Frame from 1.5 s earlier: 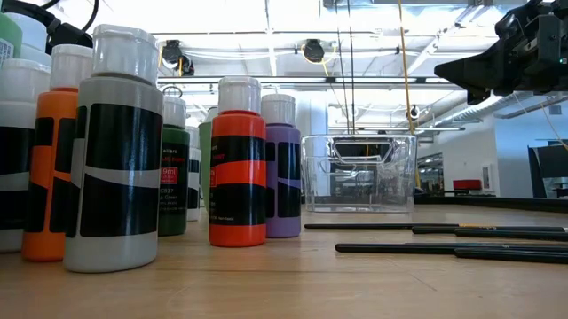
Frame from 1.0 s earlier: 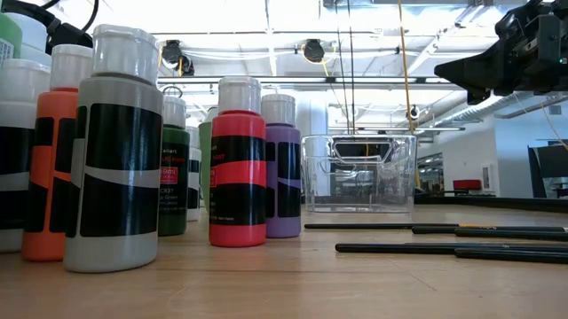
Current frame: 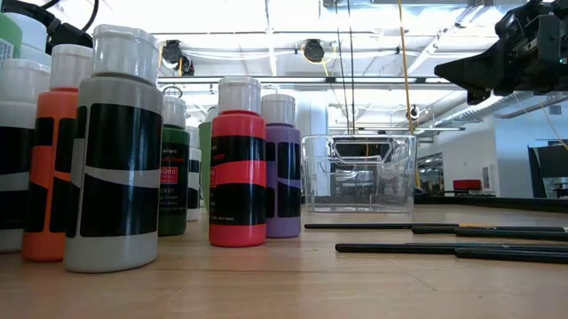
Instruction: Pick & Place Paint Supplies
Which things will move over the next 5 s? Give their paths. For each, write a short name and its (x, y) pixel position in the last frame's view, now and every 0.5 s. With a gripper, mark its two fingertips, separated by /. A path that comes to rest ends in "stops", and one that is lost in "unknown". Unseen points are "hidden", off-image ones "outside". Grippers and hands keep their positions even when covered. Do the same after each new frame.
robot's left gripper: (141, 98)/(139, 97) (141, 98)/(139, 97) (144, 81)/(142, 80) (146, 66)/(145, 64) (154, 78)/(154, 77) (153, 72)/(153, 71) (153, 72)/(154, 71) (154, 73)/(154, 72) stops
robot's right gripper: (436, 77)/(436, 78) (436, 76)/(436, 76) (436, 75)/(436, 75) (436, 59)/(436, 59) (401, 36)/(401, 36) outside outside (247, 17)/(244, 29) (261, 45)/(249, 59) (275, 78)/(258, 88) (281, 95)/(265, 103)

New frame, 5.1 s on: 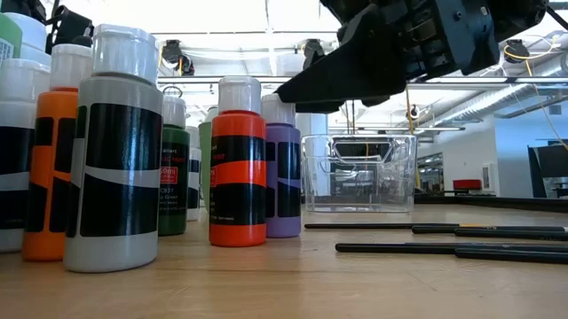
light purple paint bottle: (280, 166) (280, 166) (280, 166) (279, 166) (278, 138) (284, 38) (304, 84) (311, 133) (316, 155) (322, 176) (323, 181)
robot's right gripper: (279, 96)/(265, 106) (277, 107)/(265, 118) (270, 98)/(258, 111) (272, 105)/(261, 117) (267, 105)/(261, 111) outside (299, 44)/(303, 47) (305, 102)/(310, 103) (319, 120)/(325, 121) (316, 140)/(322, 140) (315, 153)/(322, 153)

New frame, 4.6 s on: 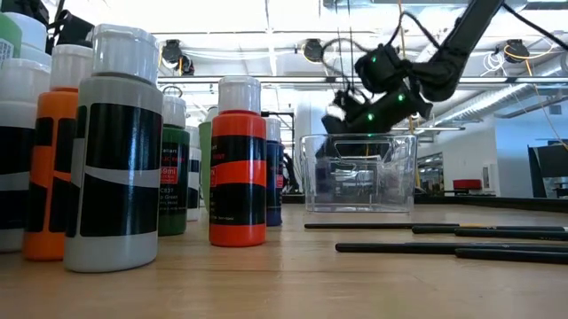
dark blue paint bottle: (268, 172) (268, 172) (268, 172) (268, 172) (268, 172) (268, 172) (268, 172) (268, 172) (268, 172) (268, 172) (256, 128)
robot's right gripper: (316, 145)/(322, 145) (316, 152)/(323, 151) (318, 61)/(324, 65) outside (402, 37)/(401, 38) (344, 45)/(343, 51) (241, 75)/(238, 82) (258, 109)/(251, 117) (264, 126)/(258, 130) (264, 126)/(258, 131) (256, 81)/(253, 87)

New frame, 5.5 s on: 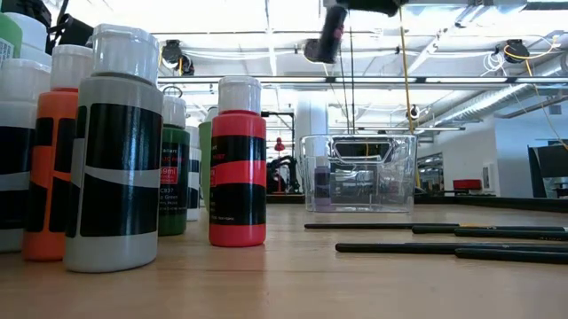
dark blue paint bottle: (333, 27) (340, 105) (342, 153) (344, 177) stops
robot's right gripper: outside (338, 71)/(341, 73) (338, 125)/(343, 126) (337, 148)/(342, 148) (332, 143)/(341, 143) (330, 43)/(330, 49) (359, 47)/(358, 48) (288, 66)/(286, 72) (233, 12)/(218, 47) (234, 59)/(217, 92) (233, 88)/(218, 111)

